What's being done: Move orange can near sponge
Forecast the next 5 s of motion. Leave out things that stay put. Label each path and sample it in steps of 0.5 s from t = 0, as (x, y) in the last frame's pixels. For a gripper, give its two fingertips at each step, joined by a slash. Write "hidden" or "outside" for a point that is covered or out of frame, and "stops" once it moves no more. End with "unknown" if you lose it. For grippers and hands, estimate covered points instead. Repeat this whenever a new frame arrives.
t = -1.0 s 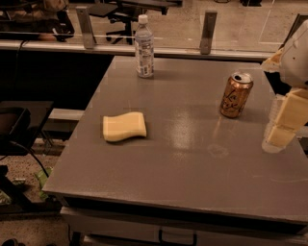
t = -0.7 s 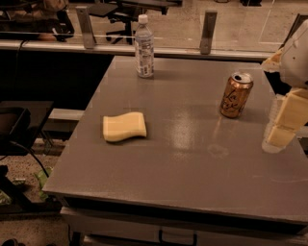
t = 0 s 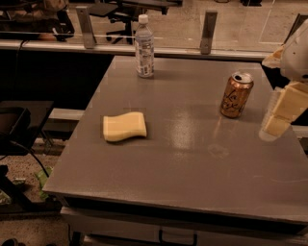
orange soda can: (237, 95) (237, 95) (237, 95) (237, 95) (237, 95) (236, 95) (234, 94) (220, 94) (201, 93) (185, 100) (174, 109)
robot gripper with yellow fingers: (266, 137)/(248, 67) (259, 126)/(245, 67) (252, 115)/(242, 67) (245, 111)/(238, 70) (238, 107)/(234, 73) (233, 103)/(232, 78) (231, 98)/(230, 84) (216, 97)/(216, 83) (198, 98)/(197, 83) (182, 104)/(182, 89) (172, 114)/(171, 98)

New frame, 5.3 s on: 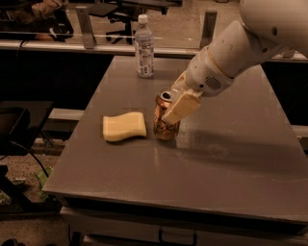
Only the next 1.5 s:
orange soda can: (167, 115) (163, 120) (161, 122) (160, 122)
robot gripper with yellow fingers: (165, 120)/(165, 103) (161, 125)/(161, 108) (158, 128)/(159, 110) (157, 129)/(158, 110)

